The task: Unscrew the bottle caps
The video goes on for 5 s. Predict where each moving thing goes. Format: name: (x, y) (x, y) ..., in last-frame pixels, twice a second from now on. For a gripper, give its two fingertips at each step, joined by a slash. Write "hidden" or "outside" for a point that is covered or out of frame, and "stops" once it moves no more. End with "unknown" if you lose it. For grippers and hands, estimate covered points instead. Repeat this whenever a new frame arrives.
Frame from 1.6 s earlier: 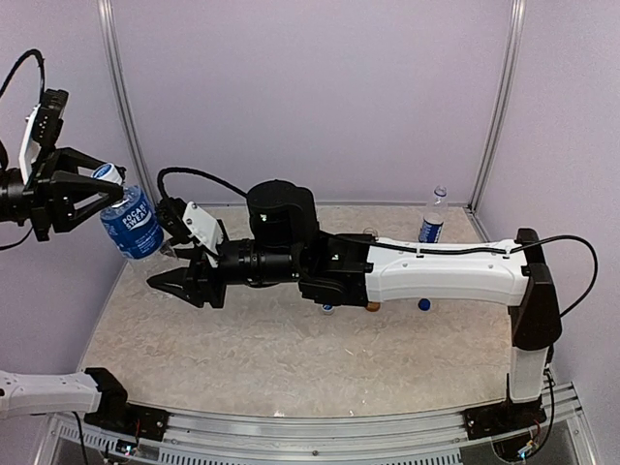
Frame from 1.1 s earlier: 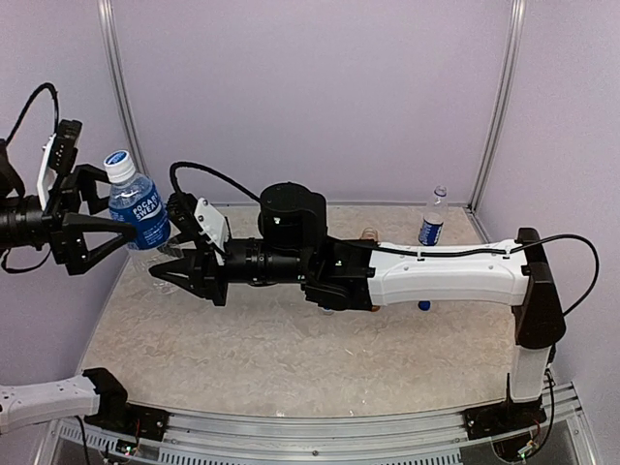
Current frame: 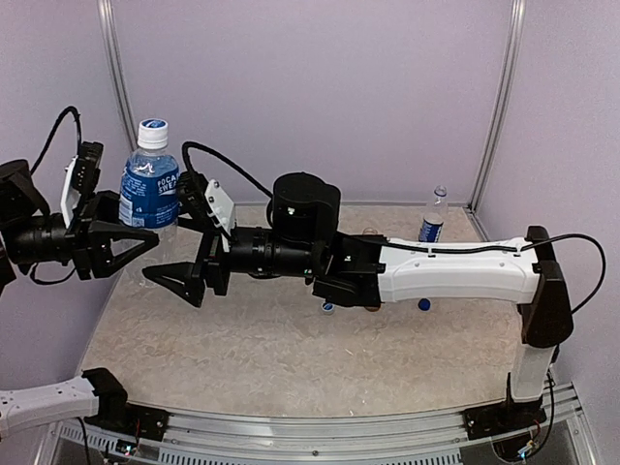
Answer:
Pocari Sweat bottle with blue label: (149, 207) (158, 194) (167, 182) (156, 199) (138, 254) (142, 290) (165, 263) (175, 229) (176, 213) (163, 237) (154, 293)
white bottle cap with blue top: (153, 132) (186, 158) (218, 183) (207, 198) (187, 257) (188, 295) (212, 260) (223, 225) (225, 210) (211, 235) (200, 299)
robot's left gripper: (160, 214)/(158, 237) (152, 185)/(166, 211) (155, 165)/(166, 190) (157, 167)/(166, 191) (137, 247)/(137, 278) (140, 282)/(135, 310) (158, 273)/(157, 299) (166, 209)/(172, 232) (164, 200)/(170, 223) (159, 208)/(165, 232) (150, 291)/(146, 315)
robot's right gripper: (147, 270)/(168, 217) (205, 194)/(243, 164) (212, 182)/(239, 176) (212, 189)/(220, 187) (181, 269)/(185, 251) (189, 306)/(182, 291) (192, 311)/(201, 238) (216, 224)/(245, 210) (215, 215)/(230, 213) (212, 223)/(218, 220) (201, 319)/(198, 304)

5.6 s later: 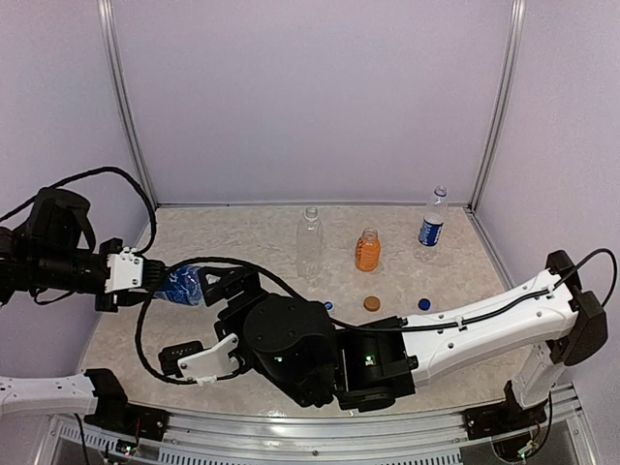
Pocari Sweat bottle with blue label: (167, 283) (184, 243) (184, 236) (178, 261) (172, 287) (167, 309) (169, 296) (180, 247) (181, 243) (180, 273) (175, 313)
white bottle cap with blue top: (213, 288) (230, 243) (230, 235) (225, 264) (220, 295) (216, 321) (217, 299) (227, 241) (226, 238) (227, 273) (234, 304)
robot's left gripper: (162, 272)/(161, 295) (171, 231)/(174, 251) (170, 224)/(173, 243) (169, 225)/(172, 243) (159, 293)/(156, 312) (162, 300)/(158, 318) (162, 288)/(161, 305) (168, 240)/(171, 256) (168, 236)/(171, 252) (170, 258)/(171, 274) (162, 315)/(159, 330)
robot's right gripper: (217, 322)/(203, 270) (239, 213)/(278, 183) (226, 232)/(238, 231) (222, 232)/(227, 232) (205, 314)/(205, 297) (214, 321)/(206, 313) (215, 322)/(208, 264) (235, 232)/(269, 199) (219, 238)/(229, 235) (221, 267)/(228, 258) (248, 315)/(245, 301)

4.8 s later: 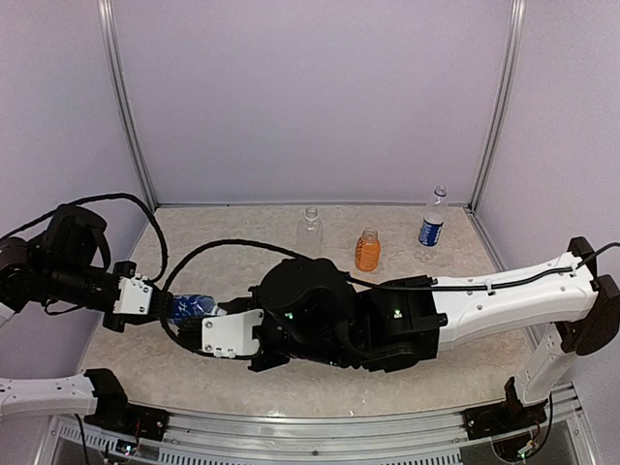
Pocari Sweat bottle with blue label: (179, 308) (165, 316) (141, 227) (135, 212) (142, 213) (128, 225) (135, 236) (143, 243) (164, 249) (172, 248) (173, 264)
white bottle cap with blue top: (226, 312) (250, 289) hidden hidden hidden (256, 314) stops
robot's left gripper: (171, 301)/(168, 317) (157, 311)/(155, 325) (130, 234)/(138, 243) (132, 217)/(140, 224) (138, 219)/(146, 226) (131, 229)/(132, 243) (143, 244)/(139, 259) (147, 230)/(136, 277) (144, 215)/(136, 254) (150, 209)/(149, 243) (157, 191)/(163, 223)
robot's right gripper: (225, 322)/(225, 306) (243, 292)/(242, 277) (241, 231)/(250, 224) (253, 318)/(260, 312) (238, 326)/(266, 305) (201, 207)/(223, 166) (124, 265)/(134, 207) (129, 237)/(133, 221) (153, 250)/(160, 237) (160, 249)/(167, 236) (157, 279)/(163, 265)

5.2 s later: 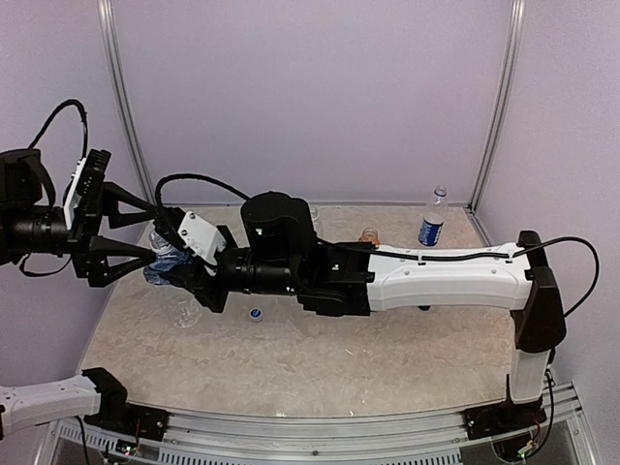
Pocari Sweat bottle with blue label: (172, 273) (170, 271) (175, 249) (185, 214) (210, 209) (233, 219) (255, 228) (256, 237) (255, 239) stops
robot's left gripper: (159, 211)/(155, 255) (171, 225)/(167, 255) (171, 214)/(171, 228) (173, 163)/(182, 169) (201, 164)/(210, 166) (231, 180)/(239, 182) (246, 190)/(252, 194) (248, 203)/(254, 207) (247, 207)/(252, 211) (243, 208)/(259, 222) (236, 193)/(252, 207)
robot's right gripper: (160, 274)/(166, 261) (156, 269)/(162, 255) (154, 286)/(178, 236) (176, 239)/(221, 201) (305, 224)/(351, 204) (362, 233)/(405, 218) (381, 174)/(423, 166) (361, 168)/(404, 156) (359, 171)/(401, 158) (356, 174)/(397, 159) (388, 165)/(428, 162)

